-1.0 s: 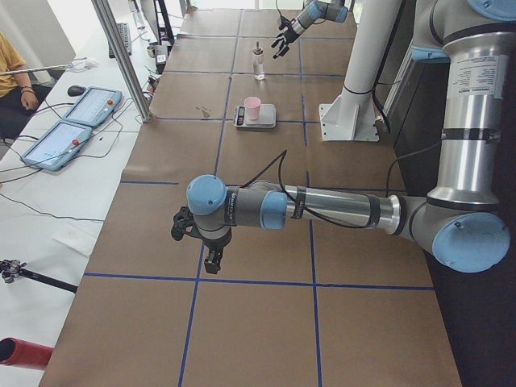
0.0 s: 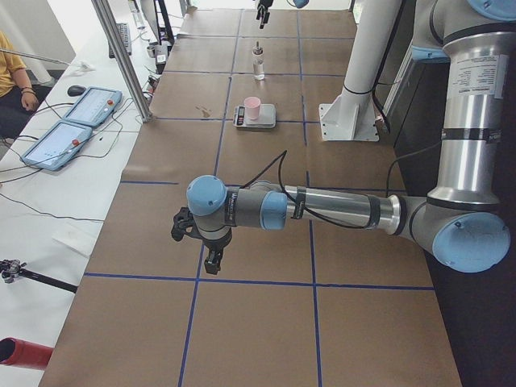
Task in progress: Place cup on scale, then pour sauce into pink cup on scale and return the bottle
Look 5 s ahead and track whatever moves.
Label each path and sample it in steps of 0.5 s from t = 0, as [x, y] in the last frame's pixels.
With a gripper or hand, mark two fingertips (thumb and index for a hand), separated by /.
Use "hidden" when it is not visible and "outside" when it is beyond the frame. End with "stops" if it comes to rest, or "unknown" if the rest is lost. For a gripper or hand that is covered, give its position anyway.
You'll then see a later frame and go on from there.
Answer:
reacher grabber tool with green handle: [36, 58] [38, 57] [39, 46] [39, 46] [40, 49] [44, 59] [46, 68] [35, 89] [17, 117] [2, 145] [1, 171]
hand on the right: [23, 105]/[29, 110] [24, 106]/[30, 111] [24, 106]/[30, 111] [24, 106]/[30, 111] [23, 106]/[29, 111] [23, 106]/[29, 111] [23, 105]/[28, 111] [22, 104]/[24, 110] [21, 102]/[20, 108] [20, 101]/[16, 106] outside
hand on the left: outside outside outside outside outside outside outside outside outside [22, 100]/[10, 105] [20, 125]/[8, 129]
robot's right gripper: [263, 30]/[260, 22] [262, 12]/[261, 4] [270, 12]/[272, 4] [269, 12]/[271, 4] [269, 12]/[270, 4] stops

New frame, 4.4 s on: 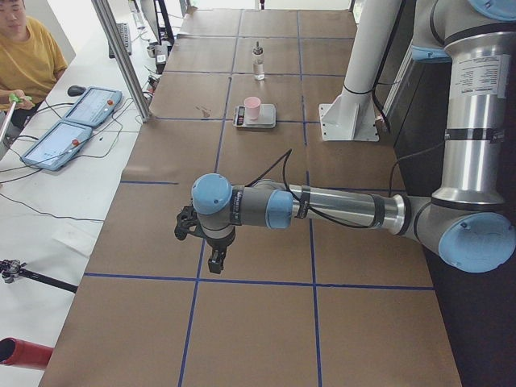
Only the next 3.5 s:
reacher grabber tool with green handle: [2, 140] [1, 167] [1, 194] [10, 198] [29, 182] [41, 172] [39, 175] [38, 177]
hand on the left: [22, 96]/[10, 102] [20, 121]/[8, 125] [19, 146]/[6, 148] [18, 149]/[5, 151] [18, 131]/[7, 135] [17, 120]/[7, 124] [14, 122]/[4, 126] [12, 123]/[2, 127]

